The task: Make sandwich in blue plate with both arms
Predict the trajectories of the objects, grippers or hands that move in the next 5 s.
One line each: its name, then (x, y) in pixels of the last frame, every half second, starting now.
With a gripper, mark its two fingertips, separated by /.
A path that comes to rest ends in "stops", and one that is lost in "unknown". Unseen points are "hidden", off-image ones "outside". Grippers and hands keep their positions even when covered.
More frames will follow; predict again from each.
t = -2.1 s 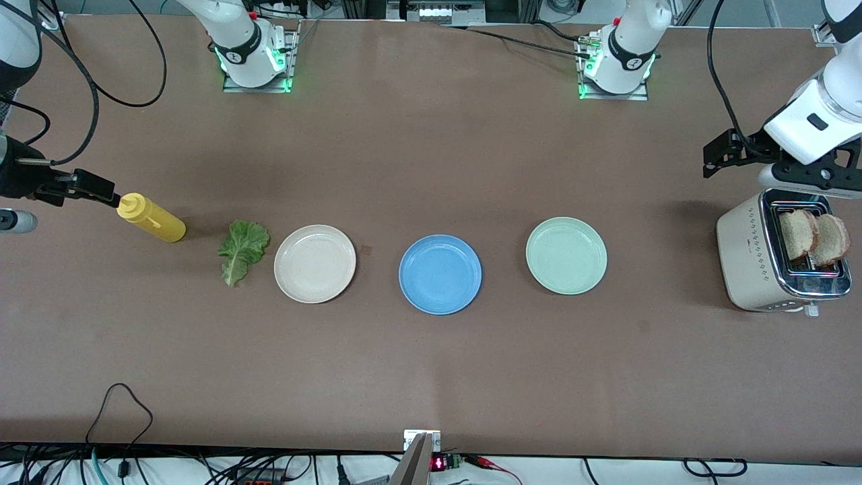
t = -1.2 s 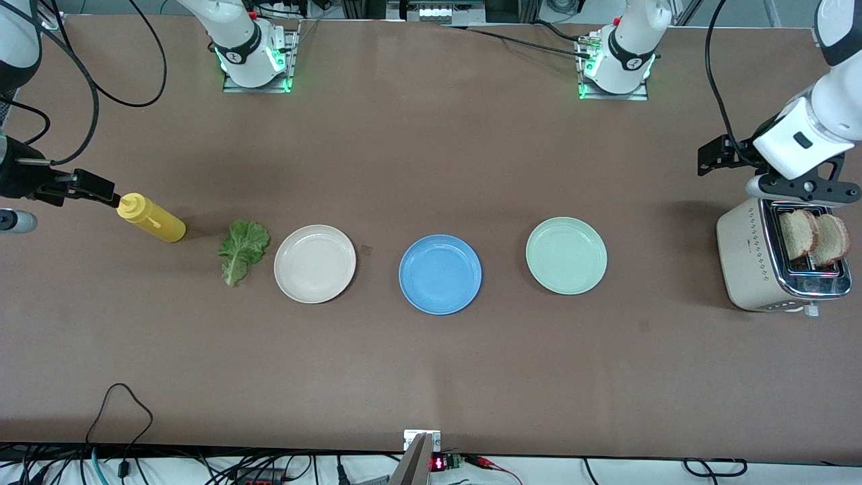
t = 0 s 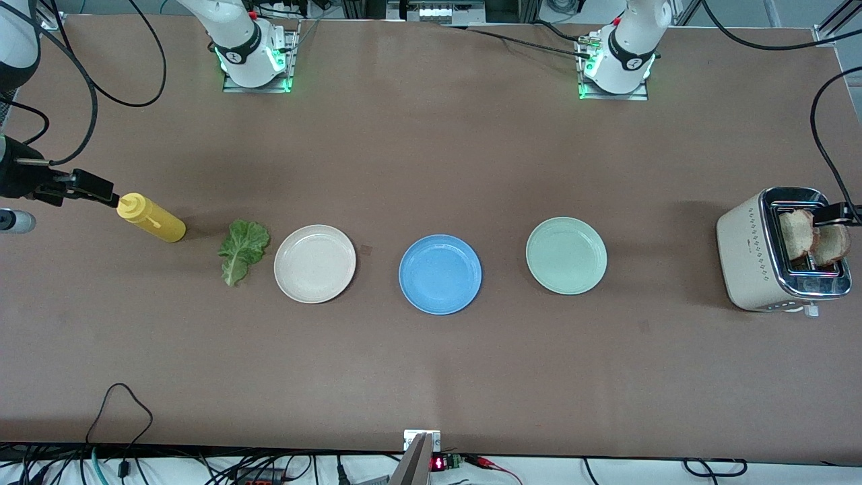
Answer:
bread slice: (795, 234) (795, 234) (796, 234) (802, 231) (762, 225) (653, 232) (525, 254) (451, 268) (433, 268) stops
robot's left gripper: (815, 223)/outside (805, 236)/(837, 240) (798, 234)/(809, 235) (815, 228)/(819, 229) (815, 209)/(819, 210) (658, 228)/(661, 229) (539, 254)/(541, 255) (457, 266)/(459, 267) (445, 267)/(447, 267) (444, 264)/(455, 270) (501, 253)/(526, 274)
robot's right gripper: (63, 201)/(114, 202) (63, 201)/(114, 202) (63, 201)/(114, 202) (63, 201)/(114, 202) (62, 201)/(113, 202) (62, 201)/(114, 202) (62, 201)/(113, 202) (61, 201)/(112, 203) (61, 202)/(112, 203) (70, 206)/(120, 208) (99, 215)/(147, 215)

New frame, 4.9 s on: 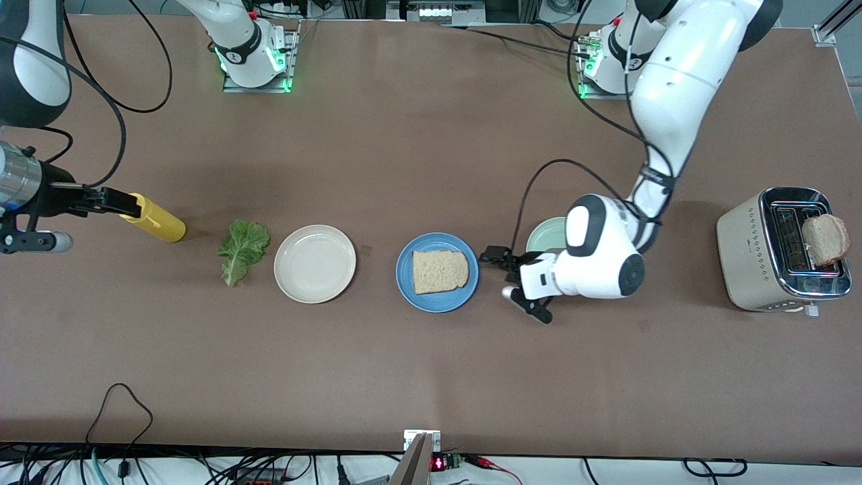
green lettuce leaf: (242, 251) (242, 251) (242, 251) (242, 251) (242, 251) (243, 250) (247, 248) (256, 245) (264, 242) (334, 250) (408, 259)
robot's left gripper: (481, 258)/(505, 276) (580, 244)/(612, 270) (669, 231)/(714, 257) (719, 209)/(779, 226) (714, 192)/(774, 210) (689, 179)/(746, 200) (692, 179)/(752, 192) (673, 132)/(731, 140) (681, 124)/(740, 132) (695, 156)/(751, 160) (696, 168)/(753, 173)
robot's right gripper: (89, 212)/(138, 213) (153, 237)/(196, 234) (183, 266)/(222, 264) (202, 269)/(238, 269) (213, 271)/(248, 272) (225, 272)/(243, 273) (233, 273)/(235, 273) (227, 274)/(228, 274) (247, 268)/(248, 268) (325, 264)/(326, 265) (384, 279)/(385, 280)

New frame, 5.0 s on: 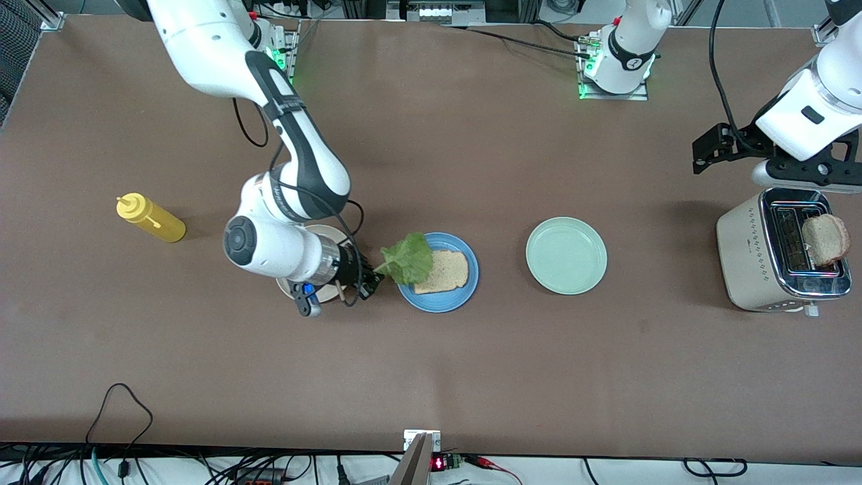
green lettuce leaf: (405, 259) (436, 260) (443, 264) stops
robot's right gripper: (381, 277)/(382, 279) (415, 276)/(415, 277) (418, 269)/(422, 276) (401, 268)/(415, 296) (345, 256)/(368, 286) (256, 228)/(290, 246) (164, 198)/(204, 199) (101, 183)/(138, 170) (77, 188)/(105, 159) (86, 201)/(102, 166) (98, 211)/(110, 175)

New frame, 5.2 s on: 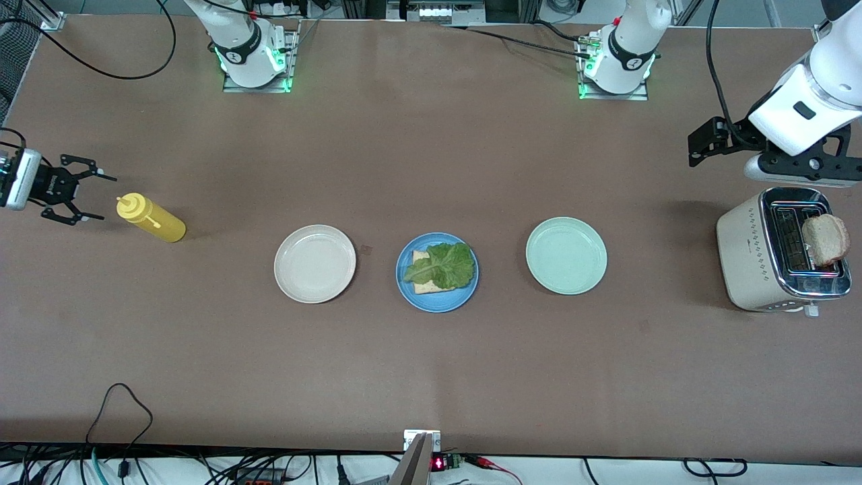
yellow squeeze bottle: (152, 218) (152, 218) (152, 218) (152, 218) (155, 222) (161, 227) (177, 239) (194, 251) (272, 258) (349, 249) (368, 251)
robot's right gripper: (105, 216)/(116, 181) (129, 227)/(139, 194) (138, 238)/(147, 205) (151, 241)/(159, 208) (168, 245)/(174, 211) (179, 241)/(184, 219) (179, 262)/(183, 239) (203, 272)/(205, 250) (265, 279)/(268, 256) (330, 267)/(334, 247) (355, 266)/(358, 249)

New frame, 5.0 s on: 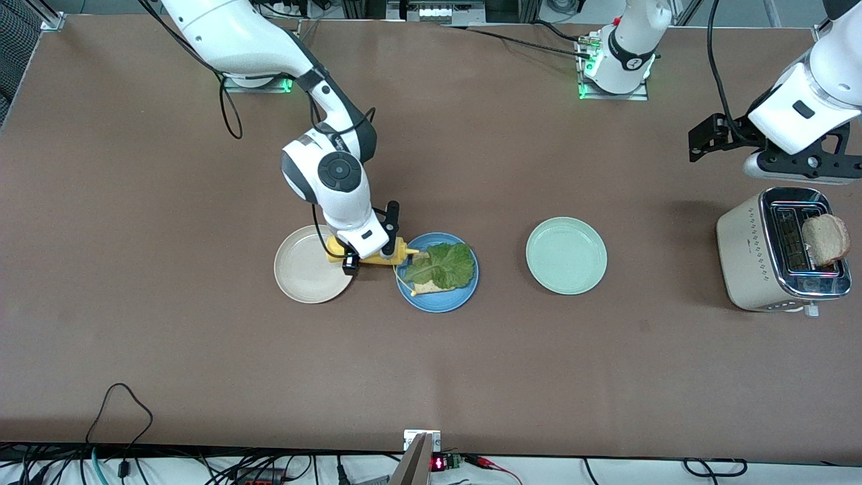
bread slice: (824, 240) (824, 240) (824, 240) (824, 240) (824, 240) (824, 240) (824, 240) (824, 240) (823, 239) (826, 228) (811, 200)
yellow squeeze bottle: (370, 251) (345, 260) (307, 263) (211, 237) (145, 214) (145, 211) (144, 208) (153, 209) stops
robot's left gripper: (692, 157)/(749, 161) (692, 157)/(749, 161) (692, 157)/(749, 161) (692, 154)/(748, 158) (714, 164)/(769, 162) (772, 200)/(823, 196) (829, 218)/outside (825, 233)/(854, 239) (829, 236)/(837, 237) (855, 220)/(860, 221) (841, 185)/(846, 187)
robot's right gripper: (355, 266)/(358, 248) (350, 272)/(353, 254) (286, 276)/(292, 256) (202, 258)/(205, 236) (144, 226)/(144, 206) (149, 222)/(151, 203) (169, 223)/(171, 205) (178, 222)/(181, 207) (169, 230)/(174, 198) (151, 220)/(155, 188) (121, 215)/(127, 183)

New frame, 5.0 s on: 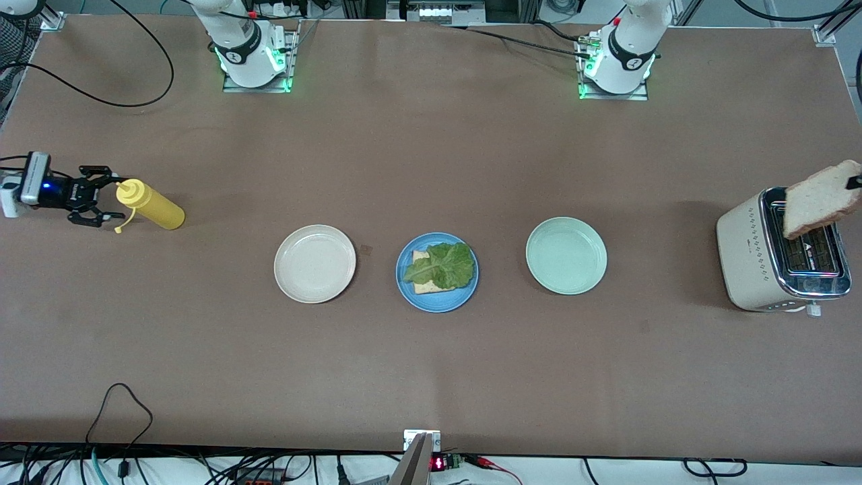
bread slice: (823, 199) (672, 207) (556, 229) (449, 254) (436, 257) stops
robot's left gripper: (848, 186)/(852, 187) (702, 194)/(705, 198) (550, 219)/(552, 222) (473, 249)/(474, 251) (454, 254)/(455, 256) (455, 253)/(457, 255) (469, 255)/(480, 272) (522, 249)/(536, 279) (597, 223)/(624, 253) (631, 183)/(674, 212) (675, 174)/(728, 195)
robot's right gripper: (125, 214)/(130, 182) (80, 213)/(84, 176) (44, 197)/(46, 148) (78, 173)/(92, 118) (127, 194)/(173, 160) (110, 220)/(159, 209) (62, 227)/(114, 222) (65, 222)/(118, 217) (66, 194)/(118, 191) (70, 196)/(123, 192) (65, 203)/(118, 199)

